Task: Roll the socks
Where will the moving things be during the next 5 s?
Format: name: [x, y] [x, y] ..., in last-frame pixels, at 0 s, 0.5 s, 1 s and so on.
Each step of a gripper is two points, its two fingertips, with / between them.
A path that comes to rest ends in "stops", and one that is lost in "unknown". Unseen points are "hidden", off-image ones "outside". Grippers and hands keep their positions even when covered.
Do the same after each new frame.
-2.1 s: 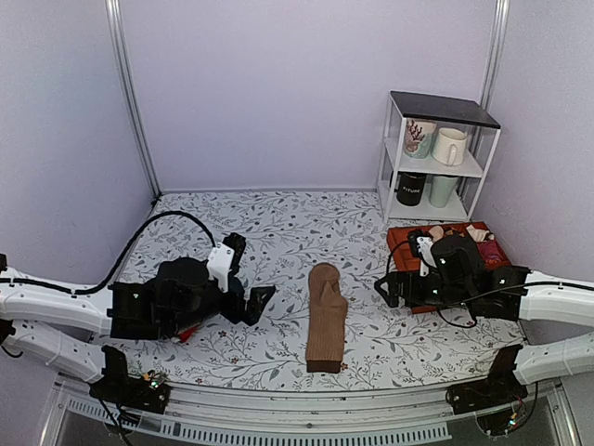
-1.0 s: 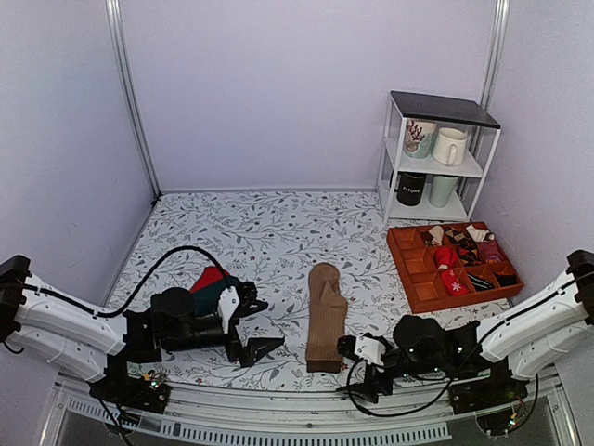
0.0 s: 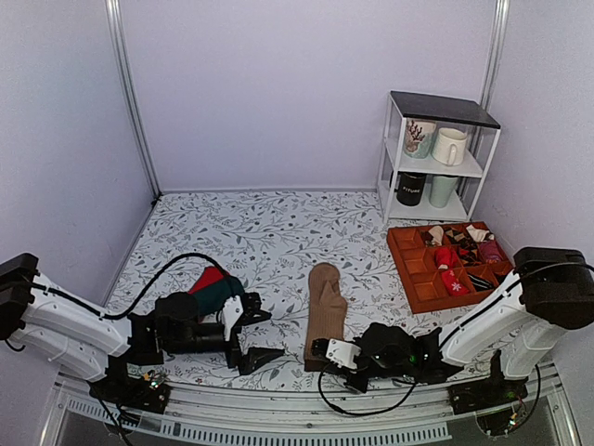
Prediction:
robot's left gripper: [271, 316]/[283, 352] [286, 343]/[289, 371] [314, 346]/[314, 372] [327, 350]/[327, 371] [324, 357]/[325, 377] [327, 365]/[327, 366] [323, 369]/[323, 370] [324, 370]/[324, 371] [324, 371]/[324, 371] [301, 349]/[306, 385] [314, 345]/[316, 374]
robot's right gripper: [322, 366]/[324, 362] [338, 354]/[339, 354] [333, 361]/[333, 361] [333, 363]/[334, 363] [334, 364]/[334, 364] [335, 366]/[335, 365] [348, 350]/[353, 337] [338, 386]/[339, 365] [331, 372]/[332, 367] stops

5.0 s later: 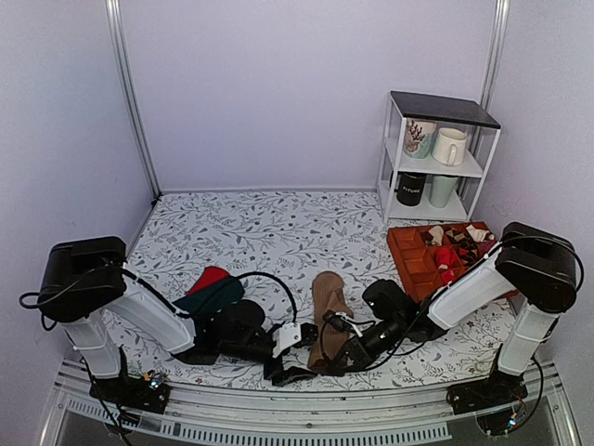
robot's left gripper: [313, 344]/[316, 375] [320, 363]/[319, 383] [324, 373]/[324, 374] [323, 379]/[323, 379] [323, 377]/[323, 378] [323, 378]/[323, 378] [321, 375]/[322, 378] [312, 353]/[316, 374] [317, 363]/[318, 382] [321, 374]/[321, 376] [319, 379]/[319, 379]
robot's right gripper: [331, 371]/[331, 371] [331, 372]/[331, 372] [332, 375]/[333, 375] [345, 357]/[349, 344] [341, 387]/[343, 370] [335, 385]/[338, 368] [331, 378]/[332, 375] [330, 377]/[331, 375] [328, 378]/[329, 377] [327, 380]/[329, 378] [343, 364]/[349, 354]

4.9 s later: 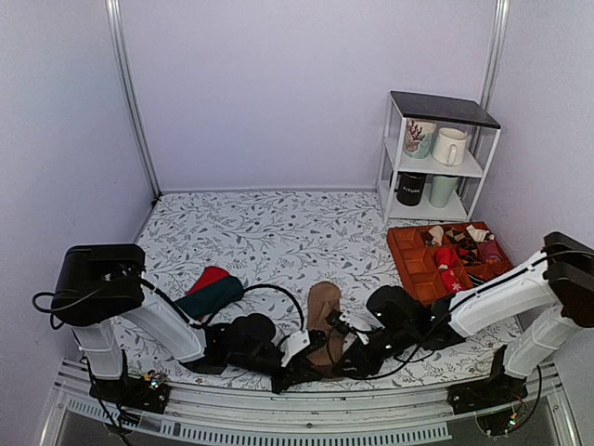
robot's left gripper: [320, 376]/[320, 377] [320, 381]/[320, 382] [319, 382]/[319, 382] [319, 382]/[319, 382] [309, 369]/[312, 382] [301, 352]/[303, 376] [312, 367]/[310, 388] [312, 376]/[312, 377] stops
robot's right gripper: [334, 371]/[339, 364] [347, 386]/[349, 365] [331, 390]/[332, 371] [330, 388]/[331, 373] [325, 378]/[326, 376] [325, 378]/[325, 377] [323, 379]/[323, 377] [323, 378]/[323, 377] [324, 378]/[328, 371] [332, 388]/[333, 369] [328, 392]/[329, 375]

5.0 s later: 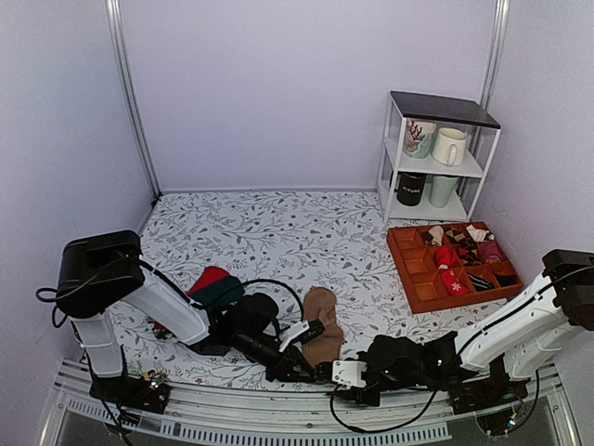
robot's left gripper: [313, 377]/[313, 378] [313, 378]/[313, 378] [313, 378]/[313, 378] [312, 374]/[313, 378] [296, 335]/[300, 351] [303, 350]/[304, 369] [316, 354]/[316, 372] [314, 364]/[314, 372] [316, 371]/[316, 372] [312, 376]/[313, 377] [313, 376]/[313, 377]
robot's right gripper: [328, 392]/[329, 375] [324, 386]/[326, 365] [324, 386]/[325, 371] [323, 379]/[324, 376] [323, 369]/[324, 367] [325, 370]/[326, 369] [325, 370]/[326, 369] [326, 370]/[326, 370] [326, 366]/[330, 363] [336, 378]/[337, 359] [326, 378]/[329, 358]

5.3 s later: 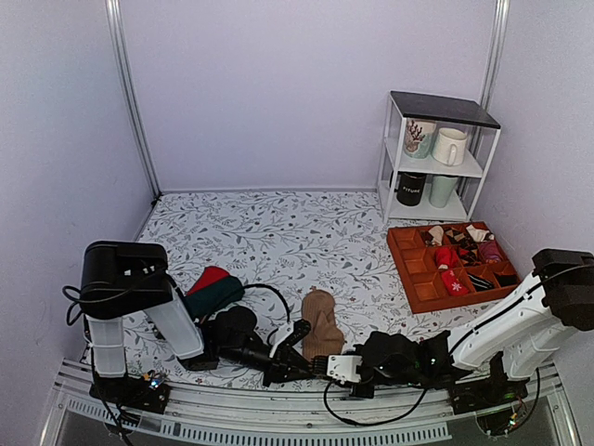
robot's left gripper: [313, 376]/[313, 377] [307, 365]/[308, 369] [278, 292]/[296, 336] [303, 345]/[302, 369] [312, 361]/[311, 379] [314, 369]/[314, 376] [310, 374]/[310, 375] [306, 378]/[306, 378] [307, 379]/[307, 380] [301, 374]/[302, 378] [301, 349]/[302, 368]
robot's right gripper: [325, 376]/[326, 367] [323, 373]/[324, 368] [320, 370]/[321, 367] [326, 373]/[327, 371] [327, 372]/[329, 371] [328, 372]/[329, 371] [336, 356]/[340, 348] [331, 390]/[332, 368] [325, 386]/[326, 366] [321, 382]/[322, 376] [324, 370]/[325, 367]

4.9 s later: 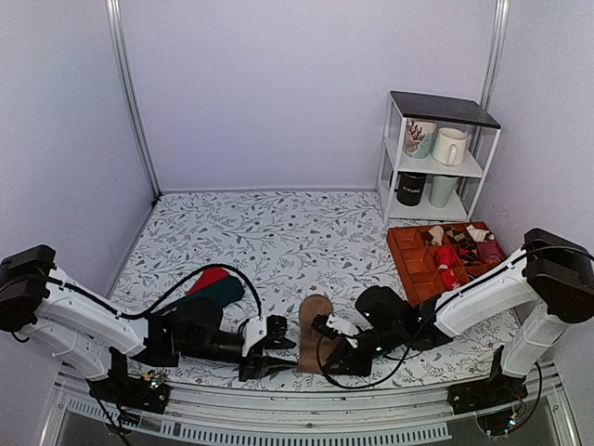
brown ribbed socks: [317, 335] [320, 341] [321, 343] [322, 343] [322, 343] [321, 344] [321, 344] [318, 344] [322, 345] [322, 350] [322, 352]
robot's left gripper: [295, 347]/[297, 365] [303, 357]/[303, 377] [312, 373]/[312, 377] [316, 374]/[316, 376] [306, 373]/[307, 374] [308, 375]/[308, 376] [308, 376]/[309, 377] [289, 357]/[291, 369] [304, 358]/[304, 379] [313, 367]/[312, 384] [315, 379]/[315, 382]
robot's right gripper: [325, 370]/[326, 366] [325, 378]/[327, 375] [326, 379]/[328, 377] [334, 374]/[340, 361] [340, 388]/[342, 360] [327, 384]/[330, 358] [325, 382]/[327, 371] [324, 373]/[326, 367] [326, 377]/[328, 374] stops

